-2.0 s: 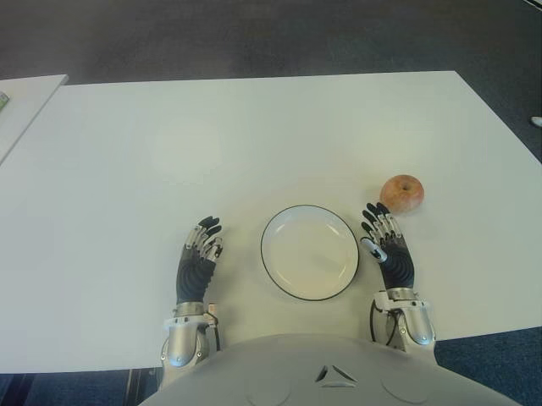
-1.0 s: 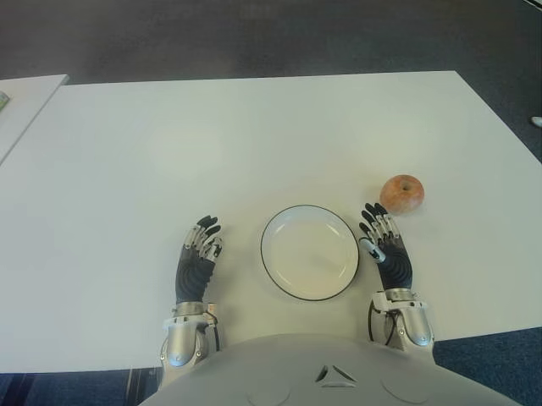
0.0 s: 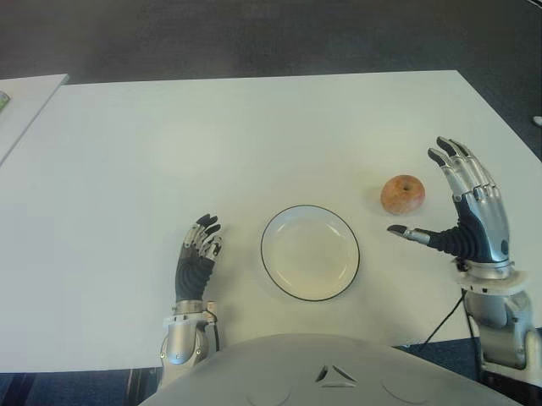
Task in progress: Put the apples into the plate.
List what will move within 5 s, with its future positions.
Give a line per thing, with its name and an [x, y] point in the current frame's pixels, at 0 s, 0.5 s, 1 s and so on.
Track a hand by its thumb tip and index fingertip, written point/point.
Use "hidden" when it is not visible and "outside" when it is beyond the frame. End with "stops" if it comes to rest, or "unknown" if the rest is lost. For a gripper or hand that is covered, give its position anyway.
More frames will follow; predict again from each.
left robot hand: [219, 245]/[209, 215] [218, 245]/[209, 215] [216, 245]/[207, 215] [213, 246]/[203, 216] stops
right robot hand: [388, 228]/[429, 151] [398, 201]/[431, 136] [395, 186]/[422, 133] [389, 188]/[415, 142] [384, 191]/[407, 151] [378, 198]/[400, 159] [373, 205]/[393, 167] [371, 202]/[392, 167] [369, 199]/[392, 167] [368, 195]/[391, 167] [366, 195]/[390, 166]

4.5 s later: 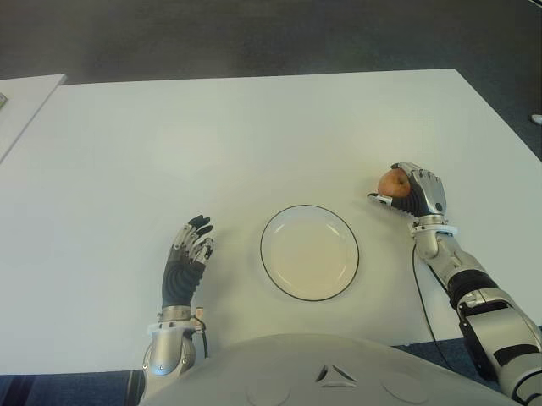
red apple: [398, 187] [396, 186] [394, 185] [376, 177] [356, 179] [329, 202] [311, 224] [302, 234] [307, 231] [313, 233] [318, 236]
white plate with dark rim: [310, 253] [310, 253] [310, 253] [310, 253] [310, 253] [310, 253] [310, 253] [310, 253] [313, 256] [319, 256] [324, 260]
right robot hand: [368, 195]/[391, 167] [366, 195]/[390, 166] [365, 194]/[388, 165] [347, 193]/[367, 154] [329, 202]/[343, 154] [305, 232]/[312, 178] [291, 256]/[291, 201] [285, 267]/[281, 214] [290, 262]/[287, 211] [296, 263]/[292, 211] [301, 267]/[296, 215]

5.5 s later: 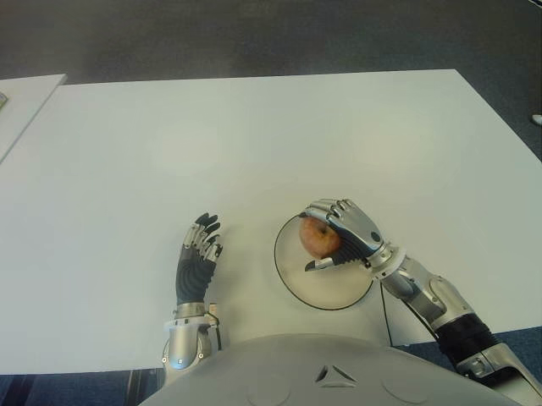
red apple: [321, 237] [323, 237] [323, 231] [338, 231] [328, 233] [331, 238] stops
left robot hand: [220, 248]/[208, 213] [224, 247]/[211, 213] [225, 247]/[212, 213] [225, 246]/[213, 213] [225, 244]/[213, 211] [225, 244]/[213, 211] [221, 243]/[211, 212] [218, 243]/[208, 213] [214, 243]/[206, 214] [211, 243]/[203, 214] [209, 243]/[200, 214]
right robot hand: [305, 270]/[300, 216] [308, 269]/[302, 216] [308, 264]/[296, 205] [312, 257]/[299, 195] [318, 244]/[309, 185] [368, 228]/[346, 178] [391, 222]/[367, 186] [415, 215]/[388, 195] [403, 217]/[384, 193] [391, 218]/[380, 192] [384, 219]/[379, 190]

